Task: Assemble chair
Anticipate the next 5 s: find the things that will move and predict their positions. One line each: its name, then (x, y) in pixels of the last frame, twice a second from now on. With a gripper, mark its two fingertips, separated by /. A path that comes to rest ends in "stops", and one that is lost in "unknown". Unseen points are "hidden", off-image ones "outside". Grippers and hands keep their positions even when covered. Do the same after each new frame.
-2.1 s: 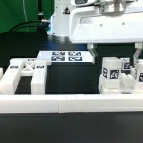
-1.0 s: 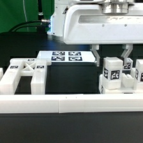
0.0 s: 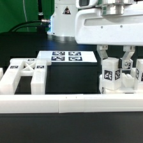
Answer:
white chair leg: (111, 74) (112, 76) (113, 76) (113, 76) (113, 76) (113, 76) (112, 77) (113, 77) stops
gripper: (109, 66)/(121, 68) (111, 67)/(121, 69) (99, 66)/(128, 69) (96, 67)/(128, 69) (94, 67)/(123, 68) (100, 67)/(116, 68) (103, 67)/(118, 68) (110, 67)/(121, 69) (113, 67)/(119, 69) (104, 66)/(127, 71) (97, 67)/(128, 71)

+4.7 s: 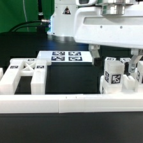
gripper: (100, 66)/(127, 71) (96, 67)/(128, 70) (97, 67)/(128, 70) (105, 68)/(119, 69) (107, 68)/(120, 70) (109, 67)/(117, 69) (110, 66)/(116, 70) (111, 66)/(131, 73) (107, 66)/(135, 71) (100, 65)/(132, 69) (99, 67)/(130, 69)

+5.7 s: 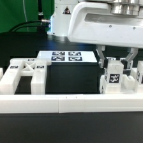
white chair leg: (114, 77) (109, 75) (107, 74) (107, 74) (107, 74) (107, 74) (107, 74) (107, 74) (109, 75) (111, 76) (111, 76)
white chair seat: (125, 88) (122, 87) (120, 86) (120, 86) (120, 86) (120, 86) (120, 86) (119, 85) (119, 85) (121, 87) (121, 87)
gripper: (107, 67)/(121, 68) (101, 64)/(116, 67) (94, 57)/(125, 61) (93, 52)/(124, 54) (94, 56)/(124, 58) (91, 74)/(119, 78) (86, 83)/(113, 87) (91, 84)/(108, 87) (93, 75)/(106, 76) (92, 50)/(93, 50) (93, 52)/(93, 52)

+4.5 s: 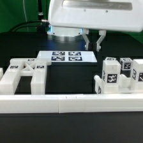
white chair leg: (111, 76) (111, 76) (111, 76) (111, 76) (110, 76) (100, 75) (97, 50) (93, 40) (95, 40) (89, 48) (78, 61)
white chair seat: (121, 87) (121, 87) (121, 87) (121, 87) (121, 87) (114, 87) (109, 67) (105, 56) (104, 49) (98, 49) (91, 54)
gripper: (92, 50)/(93, 50) (93, 52)/(93, 52) (89, 70)/(110, 73) (83, 79)/(111, 84) (78, 81)/(105, 86) (88, 83)/(94, 84) (87, 65)/(88, 65) (80, 45)/(81, 45) (81, 42)/(82, 42) (77, 43)/(78, 43) (71, 47)/(72, 48)

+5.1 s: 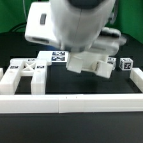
white chair leg: (75, 64) (75, 77) (76, 75) stops
white chair seat: (89, 56) (96, 64) (96, 61) stops
gripper: (69, 50)/(71, 50) (68, 56)/(77, 58) (52, 55)/(77, 60) (40, 46)/(67, 49) (38, 51)/(67, 53) (30, 60)/(58, 61) (21, 64)/(50, 63) (28, 68)/(56, 68) (25, 78)/(51, 77) (26, 83)/(52, 82) (30, 84)/(50, 83)

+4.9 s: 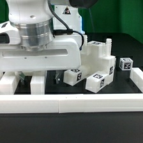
white chair backrest: (26, 75) (27, 75) (26, 55) (32, 38) (39, 33) (71, 26) (89, 25) (95, 27) (98, 30) (100, 31) (100, 34)
gripper: (27, 84)/(53, 83) (34, 83)/(45, 83) (32, 66)/(43, 65) (42, 39)/(54, 38) (45, 39)/(56, 39) (65, 28)/(73, 29) (81, 30)/(89, 31) (94, 33)/(105, 34) (99, 35)/(110, 36) (99, 37)/(110, 38) (99, 40)/(109, 42)

